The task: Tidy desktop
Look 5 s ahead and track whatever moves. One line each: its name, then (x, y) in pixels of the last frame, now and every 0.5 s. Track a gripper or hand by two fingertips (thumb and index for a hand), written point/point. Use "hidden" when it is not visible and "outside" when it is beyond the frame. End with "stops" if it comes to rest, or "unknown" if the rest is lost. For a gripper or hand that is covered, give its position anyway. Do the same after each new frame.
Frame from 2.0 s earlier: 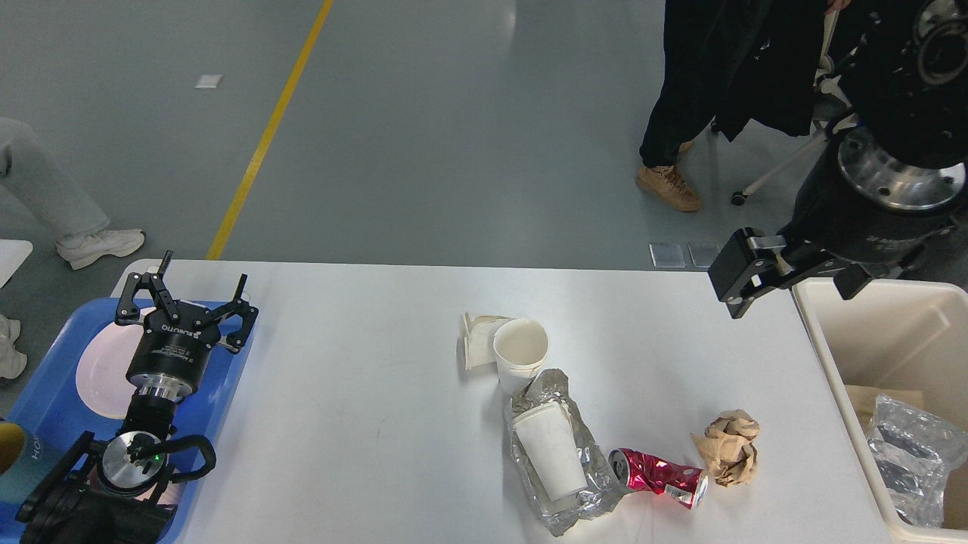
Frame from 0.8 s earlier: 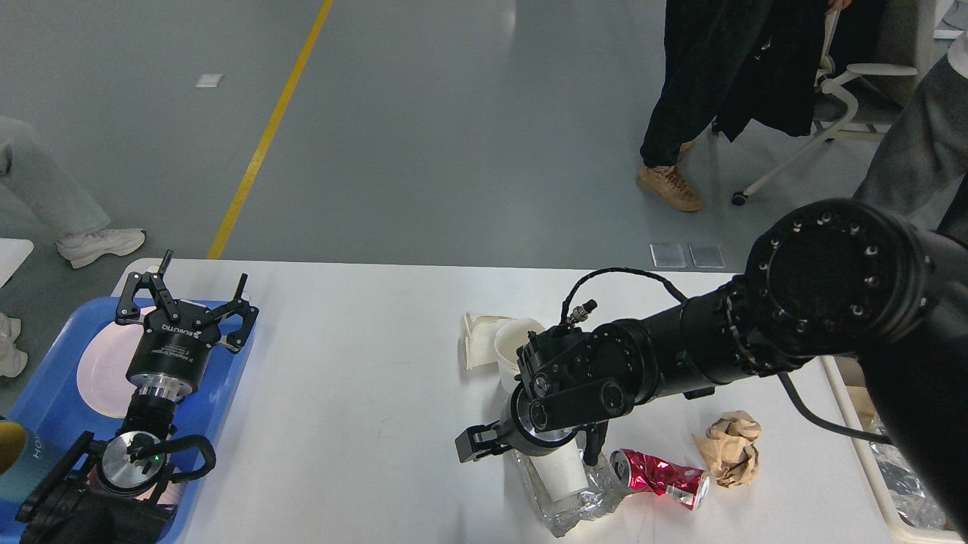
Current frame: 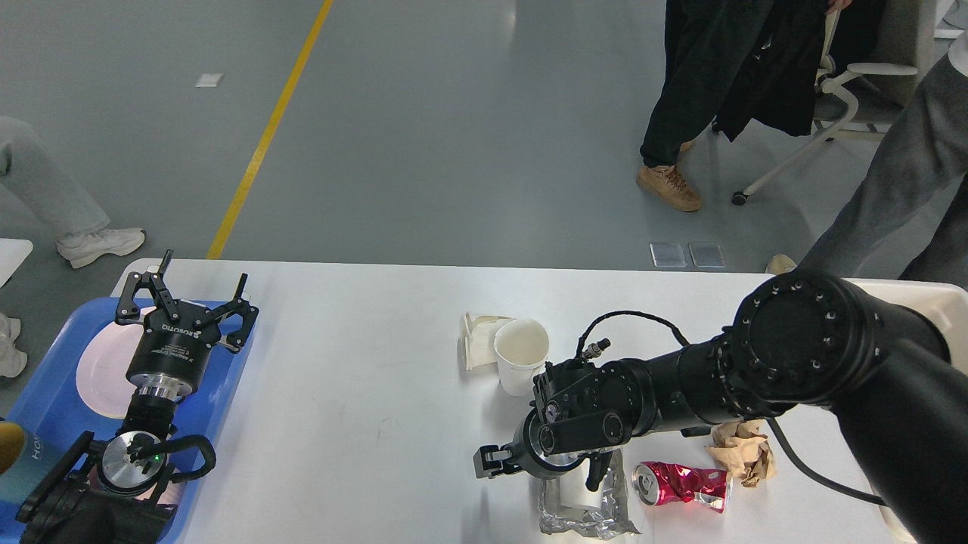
silver plastic bag with paper cup: (581, 464) (575, 461) (566, 461) (577, 456) (678, 382) (762, 323) (880, 344) (938, 387) (925, 432) (919, 443) (911, 454)
robot's right gripper: (493, 469)/(544, 461) (520, 471)/(520, 471) (520, 473)/(520, 473) (524, 466)/(524, 466) (608, 390)/(608, 390) (674, 319)/(674, 319) (847, 309)/(847, 309) (927, 372)/(927, 372) (900, 451)/(900, 451) (890, 447)/(911, 446) (860, 421)/(931, 419)

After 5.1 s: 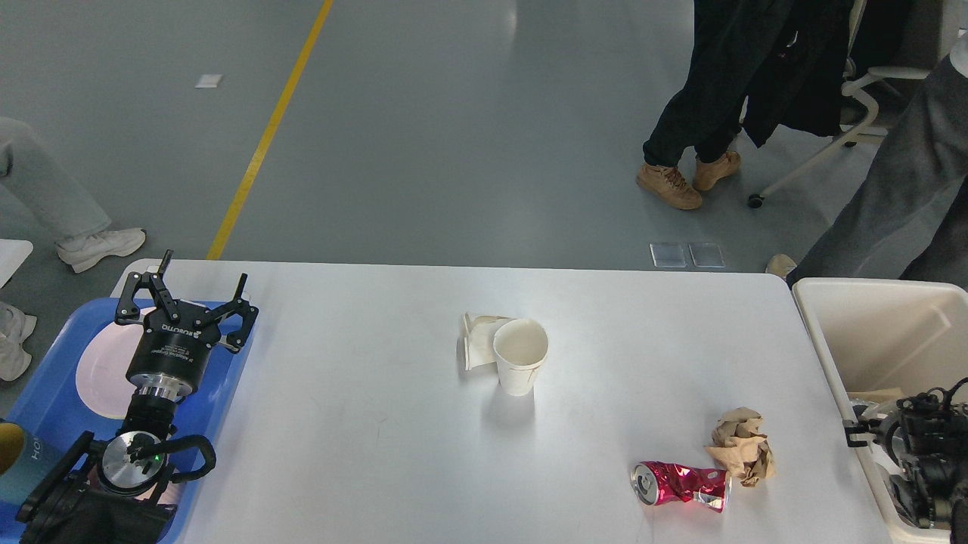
robot's right gripper: (862, 422)/(933, 419) (884, 396)/(960, 400) (829, 306)/(918, 296) (722, 310)/(816, 296) (704, 308)/(795, 301) (699, 316)/(785, 310) (561, 321)/(630, 320) (543, 344)/(603, 349) (529, 345)/(585, 357) (550, 364)/(553, 365) (552, 377)/(552, 377)

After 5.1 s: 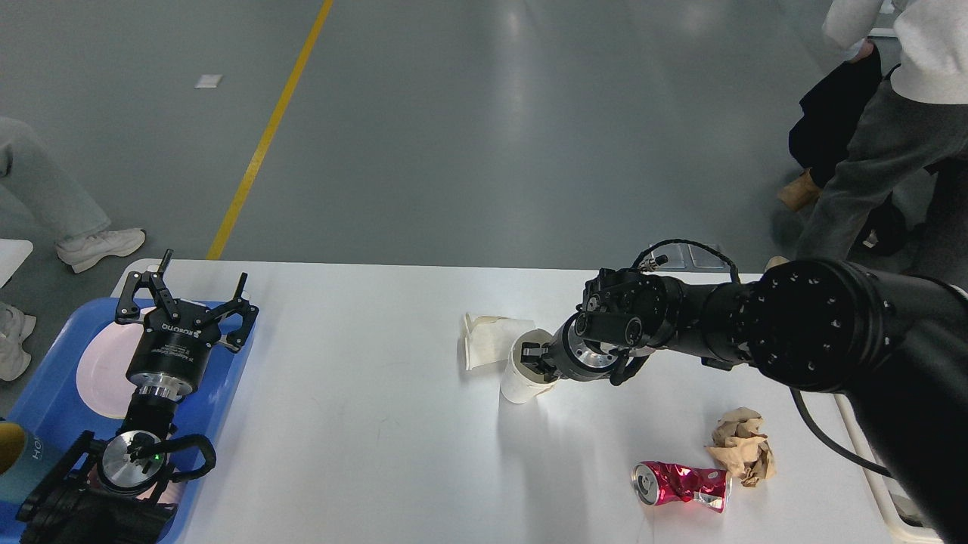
white paper cup: (529, 367) (553, 361) (707, 327) (793, 321) (939, 332) (961, 418) (943, 474) (935, 474) (924, 484) (938, 514) (942, 523)
robot's right gripper: (552, 379)/(552, 379) (581, 364)/(581, 364) (737, 326)/(737, 326) (795, 315)/(795, 315) outside outside outside (947, 468)/outside (945, 455)/outside (933, 351)/outside (786, 280)/(871, 265)

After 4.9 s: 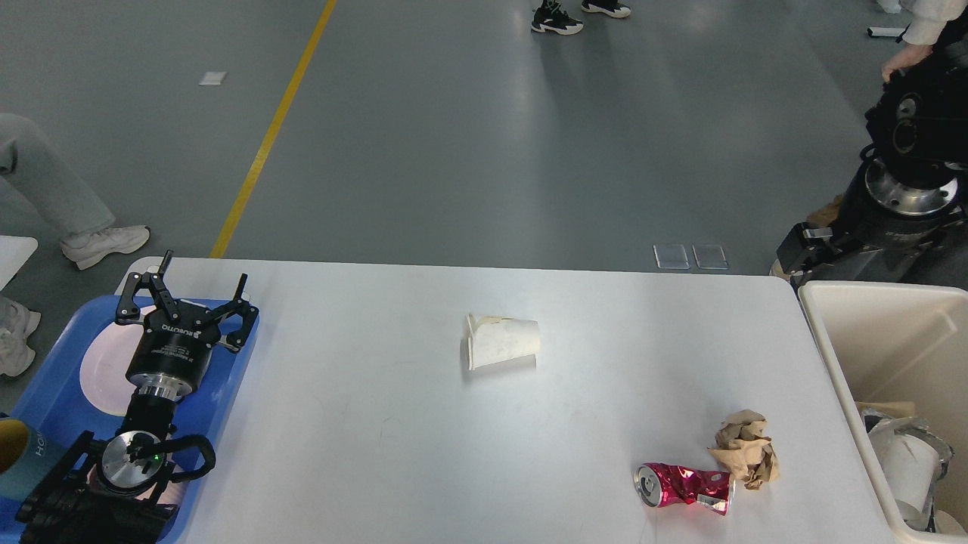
robot's right gripper: (802, 280)/(886, 266) (722, 292)/(813, 277) (651, 204)/(732, 190) (516, 255)/(561, 213) (491, 354)/(517, 306) (518, 339)/(552, 301) (513, 351)/(556, 325) (514, 339)/(556, 330) (518, 342)/(552, 335) (533, 340)/(533, 340) (533, 344)/(533, 344)

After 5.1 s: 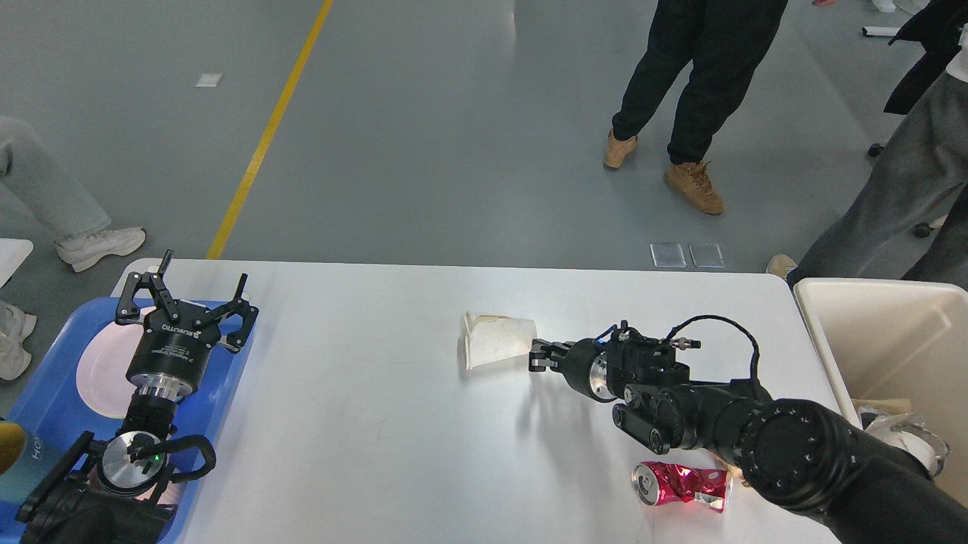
flattened white paper cup: (498, 342) (498, 342) (498, 342) (498, 342) (498, 342) (498, 342) (498, 342) (498, 342) (498, 342) (498, 342) (536, 346)
crumpled brown paper: (743, 447) (743, 447) (743, 447) (743, 447) (743, 447) (743, 447) (743, 448) (745, 457) (758, 463) (762, 458) (865, 403)
Rubik's cube: hidden hidden hidden hidden hidden hidden (139, 3) (336, 7) (424, 25) (473, 46) hidden
hand on the left: outside outside outside outside outside outside (100, 46)/(109, 64) (289, 53)/(295, 73) (375, 94)/(383, 113) (438, 241)/(456, 263) (498, 291)/(519, 315)
hand on the right: outside outside outside outside outside outside outside (338, 2)/(354, 14) (422, 11)/(440, 31) (467, 33)/(483, 48) outside
robot's right gripper: (535, 342)/(535, 342) (572, 310)/(624, 312) (719, 280)/(789, 265) (844, 270)/(953, 263) (892, 296)/outside (886, 359)/outside (761, 409)/(833, 429) (738, 433)/(804, 452) (739, 457)/(763, 463) (751, 459)/(751, 459) (869, 392)/(869, 392)

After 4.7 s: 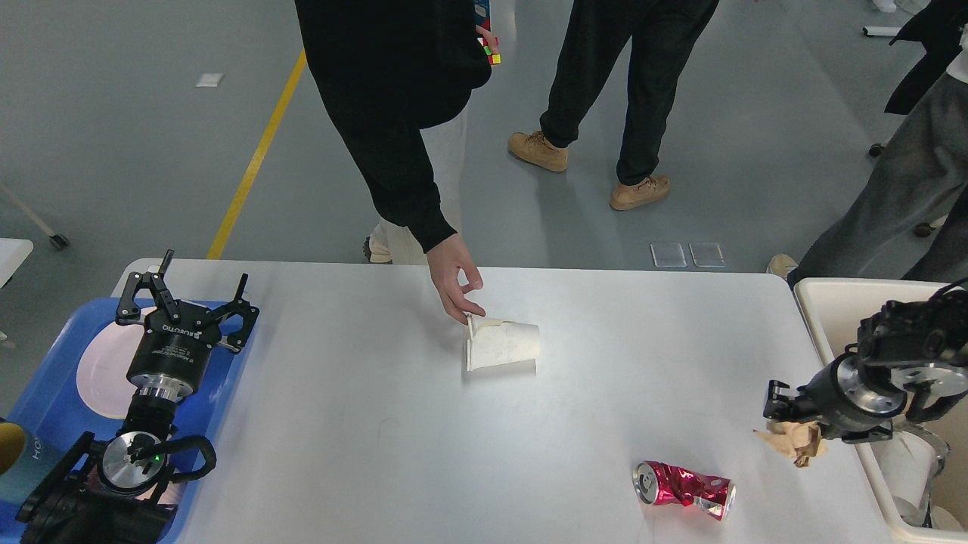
flattened white paper cup: (502, 343) (568, 349) (580, 348) (590, 355) stops
crumpled brown paper: (796, 435) (934, 372) hidden hidden (956, 493) (950, 497) stops
Rubik's cube: (486, 50) hidden hidden hidden hidden hidden (354, 14) (272, 33) (262, 37) stops
hand on the left: (466, 289)/(484, 313) (530, 293)/(553, 317) (540, 296)/(564, 315) (549, 303)/(571, 323) (519, 224)/(534, 238) (404, 99)/(407, 113) (298, 38)/(295, 53) (190, 75)/(190, 89) (150, 101)/(154, 111) (143, 109)/(148, 118) (138, 107)/(144, 116)
hand on the right: (481, 36)/(496, 50) outside outside outside outside outside (339, 12)/(370, 21) (256, 29)/(288, 39) (252, 31)/(280, 40) stops
robot's right gripper: (784, 435)/(784, 435) (932, 366)/(932, 366) outside outside (951, 443)/outside (924, 438)/outside (950, 430)/outside outside (877, 289)/outside (800, 287)/(900, 269) (741, 269)/(830, 248)

